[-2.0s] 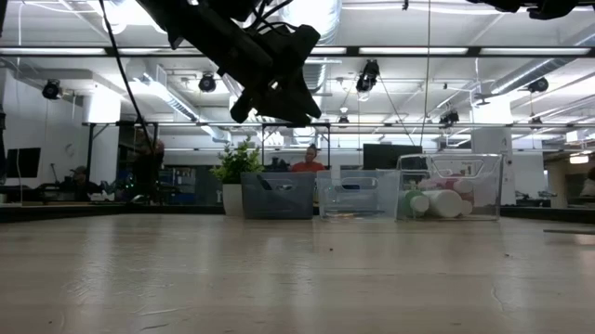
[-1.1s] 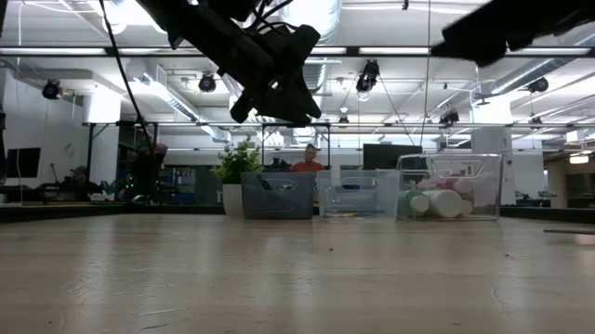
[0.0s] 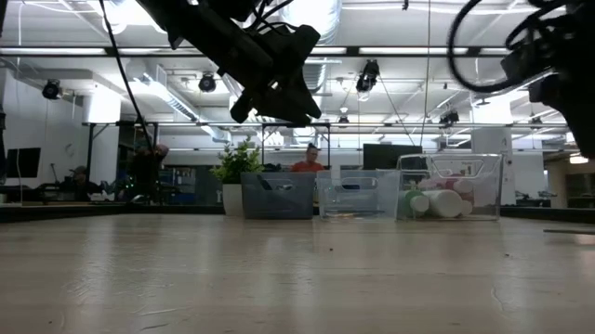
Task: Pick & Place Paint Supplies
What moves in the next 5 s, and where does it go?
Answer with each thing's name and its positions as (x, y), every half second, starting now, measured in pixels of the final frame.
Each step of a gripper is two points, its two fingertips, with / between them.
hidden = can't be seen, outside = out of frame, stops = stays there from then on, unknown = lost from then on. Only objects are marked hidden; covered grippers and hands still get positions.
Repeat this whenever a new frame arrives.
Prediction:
red-handled scissors: (588, 233) (588, 233) (588, 233) (587, 233) (576, 233) (524, 233) (431, 230) (338, 227) (284, 225) stops
robot's right gripper: outside outside outside outside outside (543, 241)/(528, 235) (397, 233)/(397, 228) (300, 228)/(309, 223) (296, 222)/(305, 218) (320, 179)/(326, 178) (382, 80)/(381, 88)

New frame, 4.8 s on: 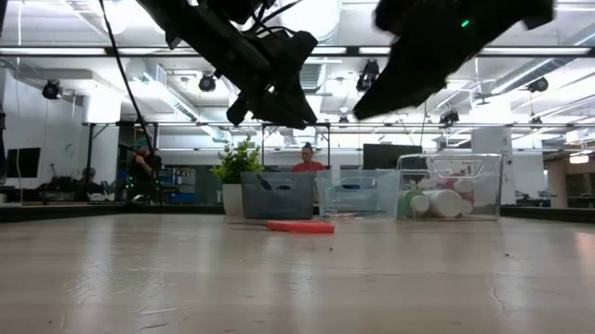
robot's left gripper: (306, 127)/(315, 121) (306, 127)/(315, 121) (306, 127)/(315, 121) (306, 127)/(315, 121) (306, 127)/(315, 121) (306, 127)/(315, 121) (314, 117)/(324, 108) (309, 124)/(315, 114) (300, 172)/(304, 171) (305, 206)/(310, 207) (307, 232)/(313, 235)
robot's right gripper: (353, 121)/(354, 125) (424, 49)/(422, 62) (451, 33)/(446, 47) (454, 44)/(449, 56) stops

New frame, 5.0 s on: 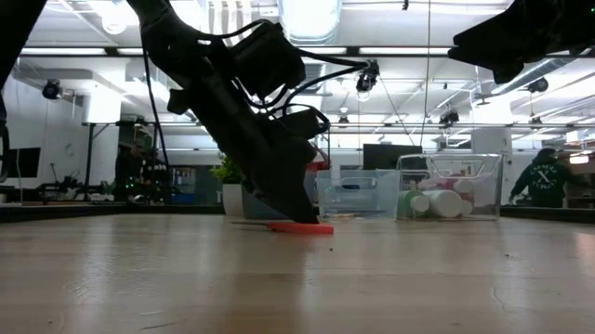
red-handled scissors: (288, 226) (290, 223) (292, 219) (297, 199) (297, 141) (291, 132) (282, 155) (271, 171) (283, 203) stops
robot's left gripper: (307, 232)/(313, 235) (312, 233)/(312, 233) (313, 228)/(313, 229) (317, 191)/(317, 191) (311, 133)/(312, 132) (277, 125)/(278, 124) (275, 149)/(276, 149) (268, 167)/(269, 166) (262, 171)/(271, 166) (283, 160)/(292, 153) (335, 100)/(342, 93)

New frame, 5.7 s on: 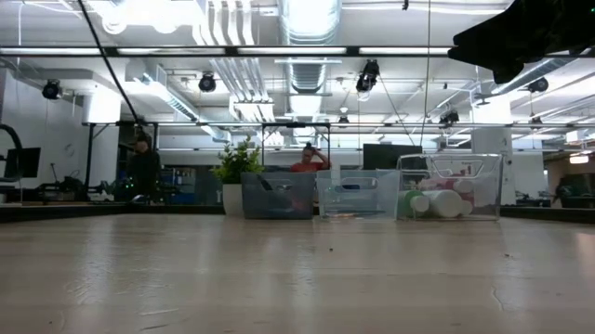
robot's left gripper: outside outside (123, 1)/outside outside (54, 21)/(21, 18) (73, 34)/(44, 30) stops
robot's right gripper: (454, 43)/(448, 55) (454, 43)/(448, 55) (453, 43)/(448, 55) (454, 42)/(448, 55) (454, 43)/(448, 55) (454, 43)/(448, 55) (454, 43)/(448, 55) (454, 44)/(448, 53) (484, 41)/(466, 57) (501, 67)/(482, 81) (501, 66)/(484, 81)

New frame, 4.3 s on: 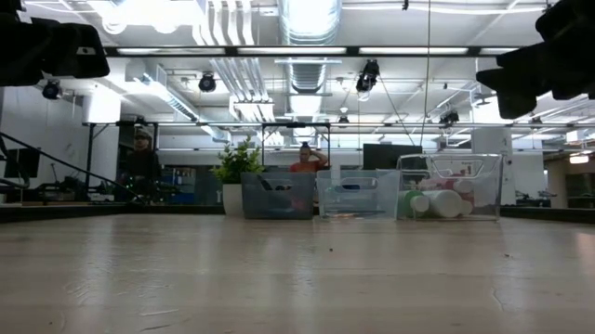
robot's right gripper: (496, 62)/(477, 77) (501, 63)/(484, 78) (500, 56)/(482, 71) (521, 48)/(495, 62) (522, 56)/(496, 71) (546, 64)/(512, 81) (575, 51)/(532, 73) (593, 44)/(546, 71) outside/(575, 61) stops

